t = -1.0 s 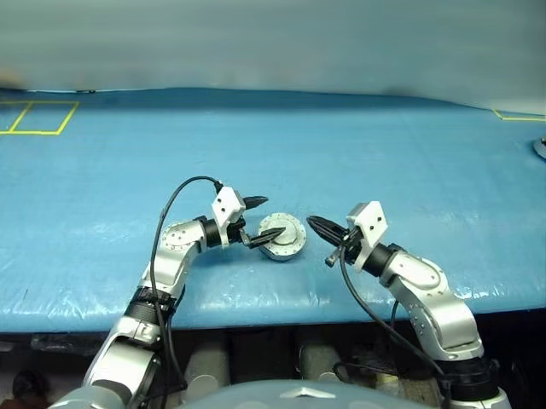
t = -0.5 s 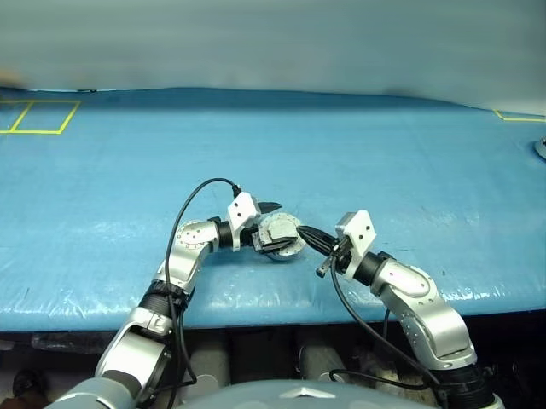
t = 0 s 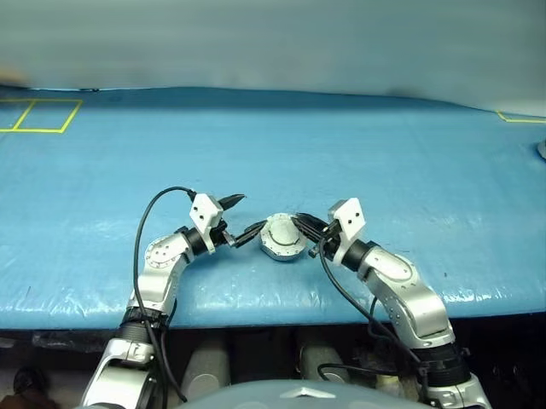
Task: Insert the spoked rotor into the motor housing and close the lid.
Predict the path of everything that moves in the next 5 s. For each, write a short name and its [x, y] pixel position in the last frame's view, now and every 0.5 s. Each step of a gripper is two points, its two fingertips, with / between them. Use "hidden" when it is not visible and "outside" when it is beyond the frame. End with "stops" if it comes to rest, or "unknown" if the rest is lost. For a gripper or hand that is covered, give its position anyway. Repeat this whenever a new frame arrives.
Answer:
left gripper: [246, 196]/[267, 221] [232, 205]/[256, 227] [230, 208]/[255, 229] [232, 209]/[255, 229] [247, 208]/[264, 223] [263, 222]/[264, 225] [264, 222]/[265, 225] [267, 223]/[269, 226] [266, 222]/[268, 225] stops
right gripper: [291, 218]/[296, 213] [270, 235]/[293, 211] [267, 237]/[287, 216] [265, 237]/[284, 216] [265, 237]/[283, 216] [267, 237]/[284, 216] [269, 237]/[288, 216] [292, 204]/[318, 196] [297, 225]/[301, 234] [292, 224]/[298, 237] [293, 228]/[296, 235]

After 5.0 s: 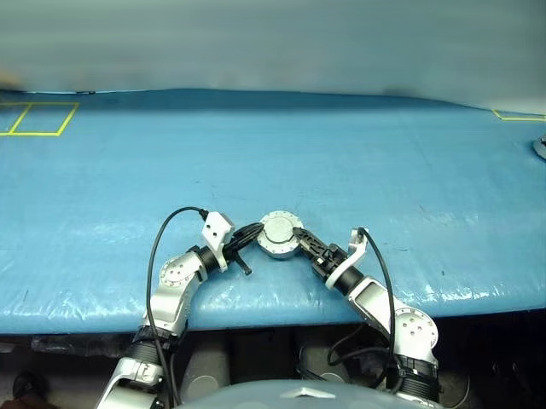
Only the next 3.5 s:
round silver lid: [280, 231] [276, 228] [277, 200] [257, 206] [241, 210] [189, 199] [146, 198] [126, 202]
round silver motor housing: [280, 236] [276, 233] [277, 204] [257, 209] [241, 213] [190, 202] [147, 201] [129, 207]
left gripper: [262, 223]/[264, 226] [252, 212]/[253, 216] [256, 212]/[256, 221] [253, 203]/[252, 213] [250, 196]/[249, 207] [192, 185]/[193, 196] [132, 189]/[137, 199] [44, 219]/[58, 228]
right gripper: [293, 228]/[296, 235] [292, 226]/[294, 233] [294, 200]/[295, 210] [275, 208]/[278, 217] [260, 214]/[264, 223] [284, 198]/[296, 207] [302, 185]/[320, 194] [307, 187]/[323, 197]

